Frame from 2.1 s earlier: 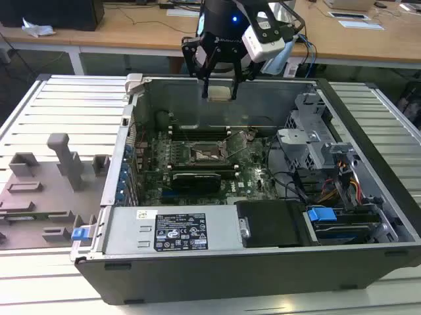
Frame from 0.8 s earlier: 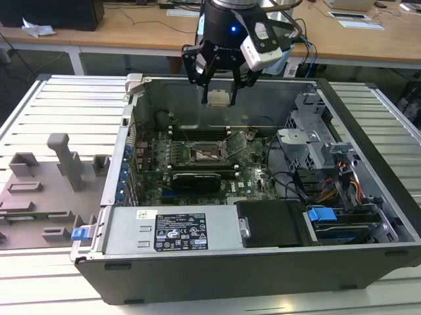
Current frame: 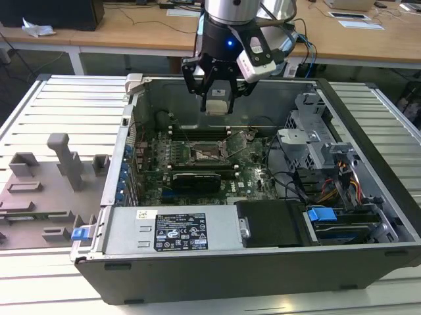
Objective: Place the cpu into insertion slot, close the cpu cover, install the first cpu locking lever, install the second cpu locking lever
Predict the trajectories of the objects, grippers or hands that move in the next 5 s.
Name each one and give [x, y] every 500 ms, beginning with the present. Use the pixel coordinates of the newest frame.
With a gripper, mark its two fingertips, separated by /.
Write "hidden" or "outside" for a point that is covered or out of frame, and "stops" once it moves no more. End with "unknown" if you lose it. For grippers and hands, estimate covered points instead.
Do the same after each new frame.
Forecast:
square silver CPU: [216, 108] [216, 109] [216, 111] [216, 113] [215, 115] [215, 117] [214, 120] [214, 122] [214, 125] [214, 127] [213, 129]
gripper: [227, 112]/[205, 111] [226, 114]/[204, 113] [226, 116]/[204, 115] [226, 118]/[204, 117] [225, 119]/[204, 118] [225, 121]/[204, 121] [225, 124]/[203, 124] [224, 126]/[203, 126] [224, 128]/[203, 128] [224, 131]/[203, 130] [223, 133]/[203, 132]

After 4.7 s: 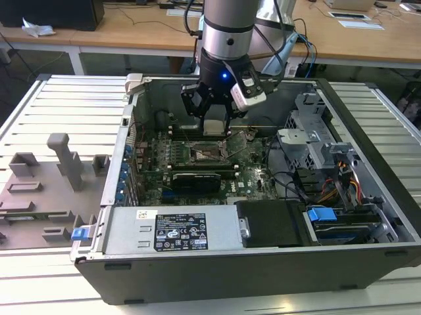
gripper: [224, 132]/[203, 131] [223, 134]/[203, 133] [223, 137]/[203, 136] [222, 138]/[202, 138] [222, 138]/[202, 137] [222, 138]/[202, 137] [223, 139]/[203, 137] [223, 140]/[203, 136] stops

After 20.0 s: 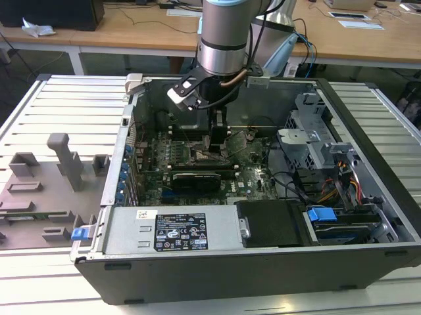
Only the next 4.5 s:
square silver CPU: [213, 143] [213, 143] [213, 143] [212, 143] [211, 143] [211, 144] [208, 145] [207, 147] [207, 149] [207, 150]
gripper: [214, 152]/[213, 139] [214, 152]/[212, 138] [214, 151]/[212, 138] [213, 152]/[212, 139] [213, 153]/[212, 140] [212, 154]/[211, 141] [209, 154]/[208, 141] [207, 155]/[207, 142] [207, 158]/[206, 145] [207, 159]/[206, 146]

